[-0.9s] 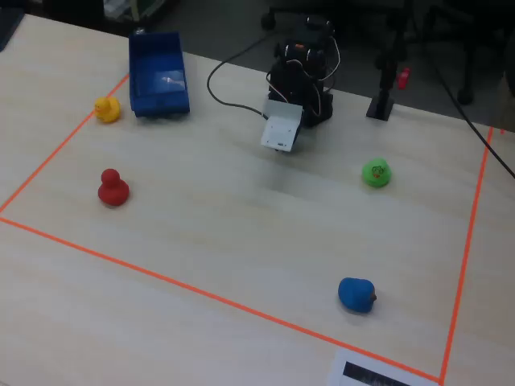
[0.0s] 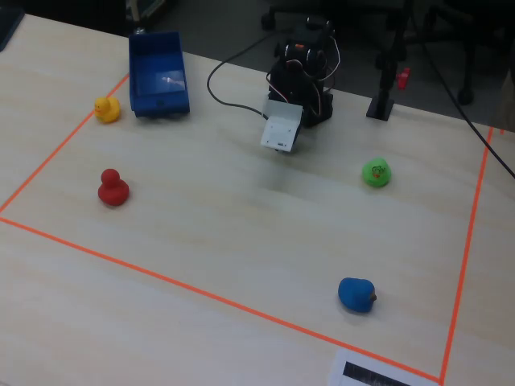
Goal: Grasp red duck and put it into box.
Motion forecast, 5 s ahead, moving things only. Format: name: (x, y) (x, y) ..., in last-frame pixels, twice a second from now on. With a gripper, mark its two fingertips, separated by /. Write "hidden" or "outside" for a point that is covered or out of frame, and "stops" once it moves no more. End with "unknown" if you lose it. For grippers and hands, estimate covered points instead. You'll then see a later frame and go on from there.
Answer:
gripper: (280, 153)/(280, 153) (280, 153)/(281, 153) (280, 153)/(281, 153) (280, 153)/(282, 154) (276, 157)/(276, 157) (204, 135)/(204, 135) (94, 137)/(102, 147) (91, 159)/(97, 172) (93, 166)/(99, 181) (96, 174)/(102, 189) (96, 174)/(102, 188)

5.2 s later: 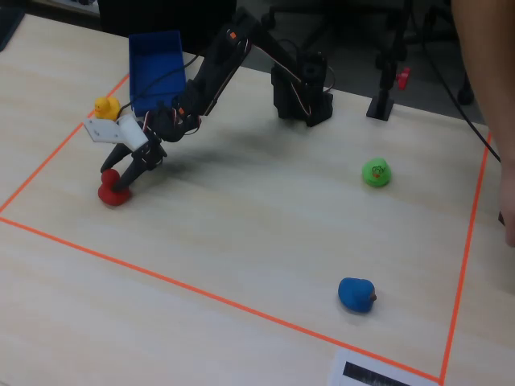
red duck: (113, 188) (111, 185) (109, 142) (116, 76) (158, 39) (163, 59) (157, 66) (155, 84) stops
gripper: (98, 175)/(104, 188) (99, 176)/(102, 181) (97, 161)/(99, 164) (110, 63)/(109, 66) (160, 33)/(158, 36) (160, 50)/(158, 53) (154, 50)/(150, 57) (142, 50)/(141, 51) (272, 130)/(272, 130) (283, 149)/(283, 149) (281, 152)/(281, 152)

